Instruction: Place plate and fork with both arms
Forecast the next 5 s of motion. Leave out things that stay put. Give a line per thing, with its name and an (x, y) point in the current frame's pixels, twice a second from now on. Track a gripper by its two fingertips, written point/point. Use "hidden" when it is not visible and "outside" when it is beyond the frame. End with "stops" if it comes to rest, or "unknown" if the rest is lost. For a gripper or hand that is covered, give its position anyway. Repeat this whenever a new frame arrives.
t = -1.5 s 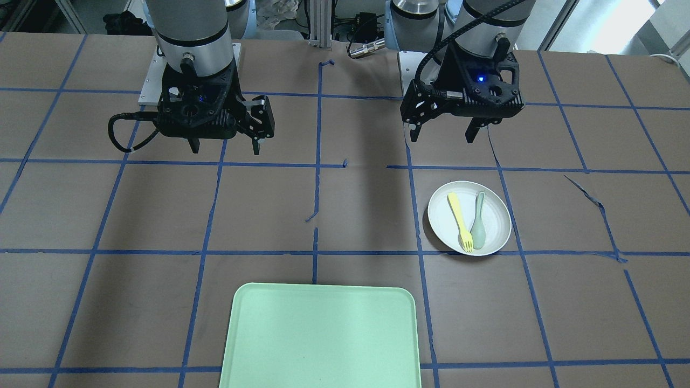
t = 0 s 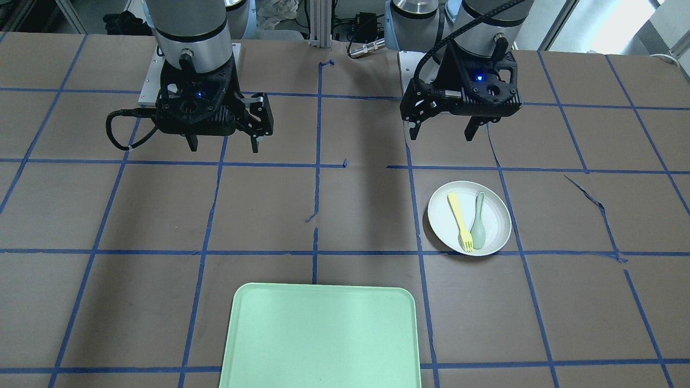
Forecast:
robot's left gripper: (464, 138)/(414, 137) (464, 138)/(414, 137) (464, 138)/(414, 137) (464, 139)/(414, 137) (464, 139)/(414, 137) (463, 141)/(414, 140) (502, 166)/(458, 166) (527, 192)/(490, 192) (524, 208)/(496, 209) (515, 218)/(492, 218) (504, 221)/(502, 221)

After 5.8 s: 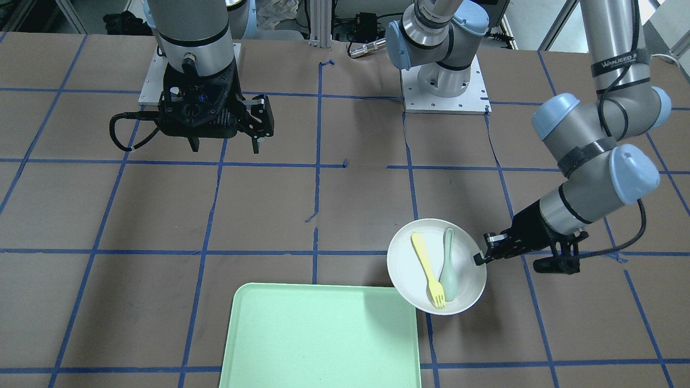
white round plate: (437, 266) (386, 303) (335, 340) (325, 348) stops
yellow plastic fork: (428, 269) (378, 308) (328, 346) (318, 354) stops
pale green spoon: (447, 265) (399, 305) (350, 344) (340, 352) stops
robot's left gripper: (475, 263)/(474, 263) (414, 322)/(412, 322) (376, 347)/(373, 347) (387, 347)/(373, 348) (447, 306)/(403, 306) (465, 211)/(412, 210) (458, 158)/(408, 159) (458, 149)/(408, 150) stops
robot's right gripper: (254, 151)/(200, 149) (255, 151)/(200, 149) (254, 151)/(200, 149) (255, 151)/(200, 149) (255, 151)/(200, 149) (255, 151)/(200, 149) (255, 153)/(200, 152) (264, 180)/(210, 179) (300, 274)/(251, 272) (323, 330)/(281, 331) (328, 337)/(296, 339)

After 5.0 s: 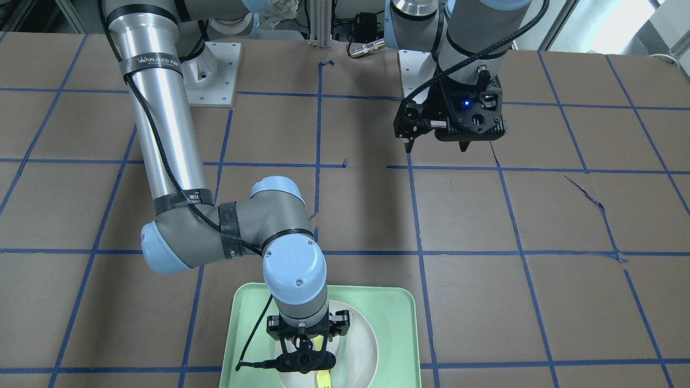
yellow plastic fork: (319, 354) (319, 354) (319, 355) (318, 357) (294, 355) (269, 352) (257, 349) stops
robot's right gripper: (328, 337)/(295, 339) (329, 336)/(300, 338) (326, 337)/(304, 338) (320, 337)/(310, 338) (311, 338)/(300, 339) (265, 335)/(255, 335) (262, 325)/(252, 326) (263, 300)/(223, 300) (221, 209)/(165, 208) (214, 139)/(158, 139) (214, 133)/(159, 133)

